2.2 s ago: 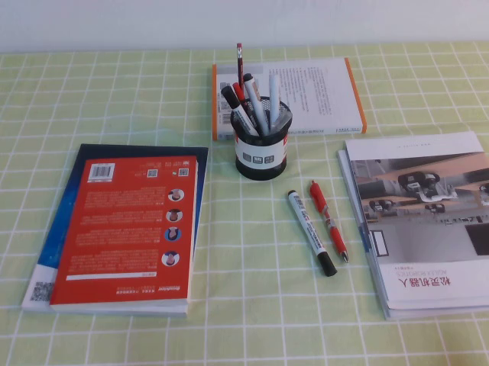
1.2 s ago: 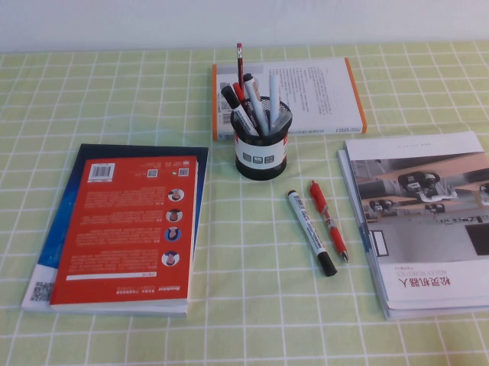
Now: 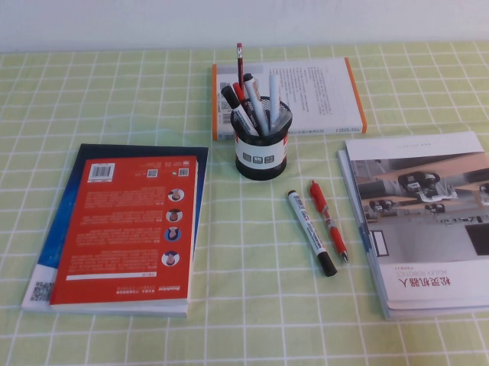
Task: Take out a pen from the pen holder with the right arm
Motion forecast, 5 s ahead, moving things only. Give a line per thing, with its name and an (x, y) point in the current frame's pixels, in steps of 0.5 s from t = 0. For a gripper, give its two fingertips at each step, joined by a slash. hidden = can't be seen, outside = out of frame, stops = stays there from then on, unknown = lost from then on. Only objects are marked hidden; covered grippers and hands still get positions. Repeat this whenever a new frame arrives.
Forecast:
gray pen: (271, 136) (271, 136) (271, 136) (271, 136) (271, 136) (271, 136) (271, 136) (271, 136) (271, 135) (275, 130) (281, 107)
black robot gripper: outside outside (341, 153)/(351, 149) (317, 148)/(336, 141) (293, 143)/(321, 132) (272, 130)/(306, 116) (264, 104)/(298, 93) (264, 108)/(295, 99) (268, 109)/(287, 102) (274, 100)/(285, 97) (277, 66)/(288, 63)

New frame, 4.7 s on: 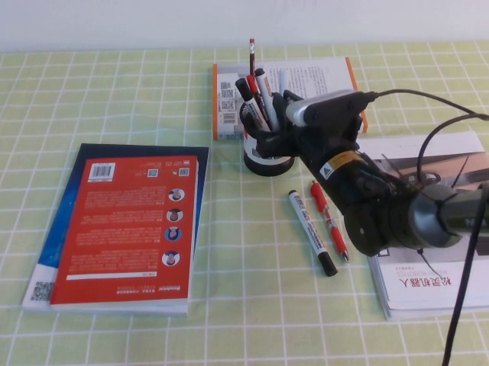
gray pen: (277, 127) (283, 93) (322, 130) (307, 206) (298, 237) (293, 238) (289, 238) stops
black robot gripper: (276, 95)/(287, 92) (277, 47)/(289, 44) (307, 73)/(319, 66) (289, 161)/(300, 155) (277, 199)/(288, 193) (270, 202)/(282, 197) (266, 204)/(278, 198) (360, 218)/(376, 210) (455, 288)/(475, 278) outside outside

